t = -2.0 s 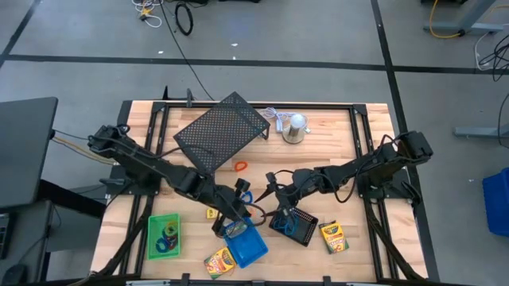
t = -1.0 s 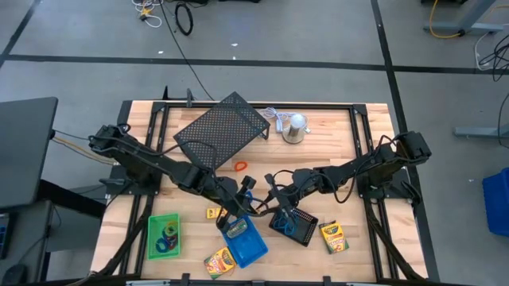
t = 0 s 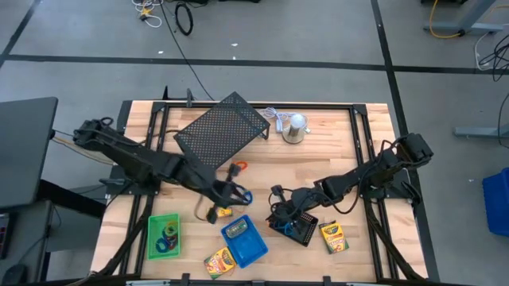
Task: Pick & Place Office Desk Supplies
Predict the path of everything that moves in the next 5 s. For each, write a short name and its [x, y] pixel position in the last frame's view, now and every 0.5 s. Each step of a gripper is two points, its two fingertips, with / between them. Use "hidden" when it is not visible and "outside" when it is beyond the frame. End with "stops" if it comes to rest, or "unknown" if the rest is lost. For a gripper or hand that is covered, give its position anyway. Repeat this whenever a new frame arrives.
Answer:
thin orange rubber band: [269, 221] [278, 224] [286, 226] [291, 227] [296, 227] hidden hidden [298, 222] stops
robot's left gripper: [249, 200]/[248, 203] [222, 179]/[222, 182] [222, 183]/[221, 186] [221, 188]/[220, 191] [220, 189]/[220, 192] [220, 187]/[220, 190] [220, 188]/[219, 191] [215, 201]/[214, 204] [220, 204]/[219, 210] [216, 199]/[216, 207] [213, 202]/[212, 210]
robot's right gripper: [267, 221]/[267, 221] [277, 217]/[277, 217] [291, 216]/[291, 216] [292, 223]/[289, 214] [296, 224]/[292, 212] [303, 223]/[298, 212] [287, 220]/[282, 208] [278, 210]/[273, 199] [267, 199]/[262, 188] [261, 201]/[255, 191] [256, 194]/[250, 184]

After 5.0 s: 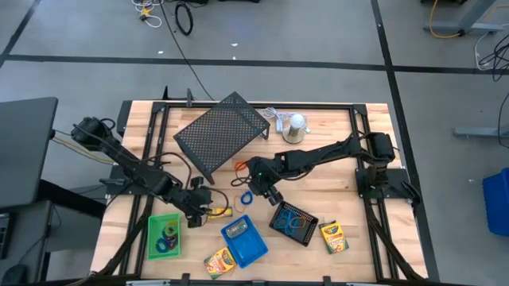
blue hair tie: [247, 198] [247, 198] [247, 198] [247, 198] [245, 196] [242, 191] [239, 202] [237, 209] [234, 212] [231, 215] [210, 221]
robot's left gripper: [213, 202]/[212, 210] [214, 202]/[214, 210] [214, 202]/[214, 210] [213, 202]/[213, 209] [214, 201]/[214, 209] [216, 199]/[216, 207] [229, 200]/[228, 208] [232, 203]/[231, 211] [234, 208]/[232, 217] [232, 213]/[232, 215] [211, 222]/[211, 223]
robot's right gripper: [256, 194]/[250, 184] [257, 198]/[251, 189] [254, 203]/[247, 195] [255, 204]/[247, 197] [250, 199]/[250, 199] [245, 195]/[245, 194] [243, 201]/[243, 200] [241, 215]/[241, 215] [237, 216]/[237, 216] [235, 217]/[234, 216] [248, 233]/[239, 225]

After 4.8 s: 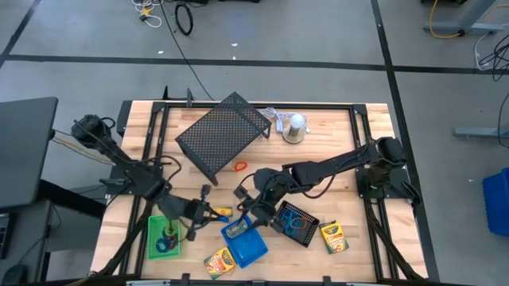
blue hair tie: [223, 218] [191, 225] [169, 237] [166, 242] [164, 245] stops
orange hair tie: [240, 166] [240, 166] [240, 166] [240, 166] [240, 166] [240, 166] [240, 166] [238, 167] [236, 180] [234, 194] [235, 206]
black perforated metal shelf: [223, 134] [223, 134] [223, 134] [223, 134] [223, 134] [222, 134] [213, 131] stops
robot's left gripper: [223, 219]/[222, 220] [191, 225]/[191, 227] [164, 235]/[164, 236] [164, 235]/[164, 243] [183, 231]/[181, 243] [214, 216]/[213, 228] [229, 211]/[228, 223] [230, 212]/[228, 224] [228, 214]/[226, 227] [228, 215]/[226, 228] [223, 216]/[221, 228]
robot's right gripper: [245, 232]/[237, 225] [253, 234]/[243, 226] [255, 233]/[246, 225] [253, 220]/[246, 211] [250, 196]/[245, 187] [251, 178]/[246, 170] [249, 169]/[245, 162] [246, 172]/[241, 164] [249, 174]/[246, 171] [246, 189]/[246, 189] [241, 206]/[241, 206]

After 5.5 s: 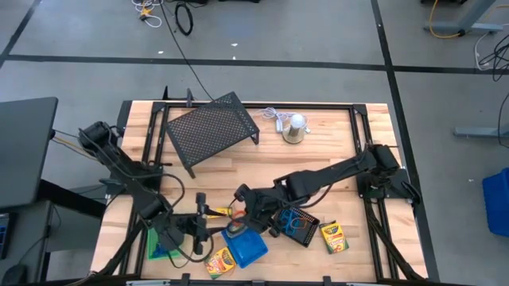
orange hair tie: [239, 215] [241, 214] [242, 210] [241, 205] [239, 205] [237, 211] [234, 216] [223, 227] [203, 237] [178, 241] [170, 240]
robot's left gripper: [226, 215]/[226, 227] [236, 209]/[236, 221] [241, 209]/[240, 221] [240, 209]/[240, 221] [241, 203]/[242, 214] [240, 209]/[240, 210] [236, 212]/[236, 213] [227, 223]/[227, 224] [205, 237]/[205, 238] [177, 240]/[177, 240] [168, 235]/[168, 237]
robot's right gripper: [243, 220]/[243, 219] [243, 217]/[243, 217] [242, 213]/[242, 213] [241, 205]/[241, 205] [240, 209]/[240, 209] [241, 221]/[240, 220] [240, 225]/[235, 220] [283, 194]/[282, 191] [295, 201]/[295, 199] stops

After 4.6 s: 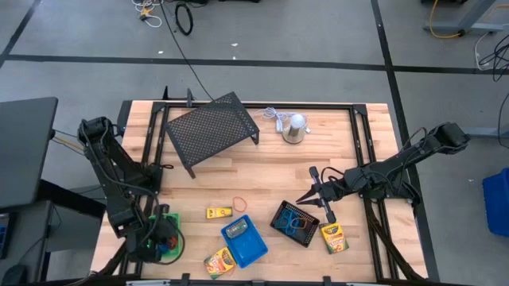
robot's left gripper: [173, 238]/[173, 238] [167, 235]/[167, 237] [169, 235]/[169, 242] [185, 230]/[184, 245] [221, 222]/[221, 237] [219, 250]/[216, 264] [220, 256]/[219, 269] [222, 254]/[221, 268] [224, 251]/[225, 263] [221, 252]/[222, 264] [220, 254]/[221, 262]
robot's right gripper: [296, 204]/[296, 202] [296, 204]/[296, 202] [296, 204]/[296, 202] [298, 207]/[295, 199] [296, 205]/[293, 196] [292, 200]/[291, 191] [291, 195]/[290, 186] stops

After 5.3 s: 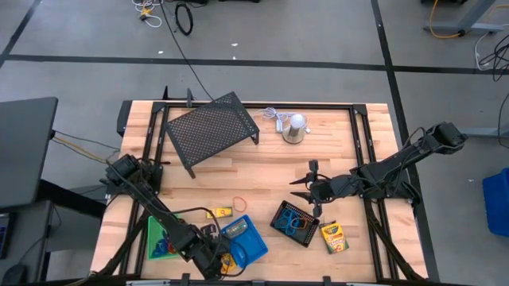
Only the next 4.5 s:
yellow crayon box: [220, 263] [216, 259] [213, 257] [211, 254] stops
thin orange rubber band: [227, 270] [227, 270] [227, 270] [227, 270] [227, 270] [226, 267] hidden hidden [224, 214] [241, 218]
robot's left gripper: [220, 255]/[220, 255] [215, 248]/[215, 248] [218, 247]/[218, 248] [217, 243]/[218, 254] [216, 244]/[217, 253] [216, 246]/[216, 246] [212, 242]/[212, 243] [208, 233]/[208, 233] [210, 214]/[210, 214] [242, 211]/[242, 211]
robot's right gripper: [290, 193]/[289, 184] [290, 193]/[289, 184] [290, 193]/[289, 184] [290, 193]/[289, 184] [290, 193]/[289, 184] [289, 193]/[289, 184] [289, 193]/[289, 184] [290, 197]/[289, 188] [288, 201]/[286, 192] [278, 209]/[275, 200]

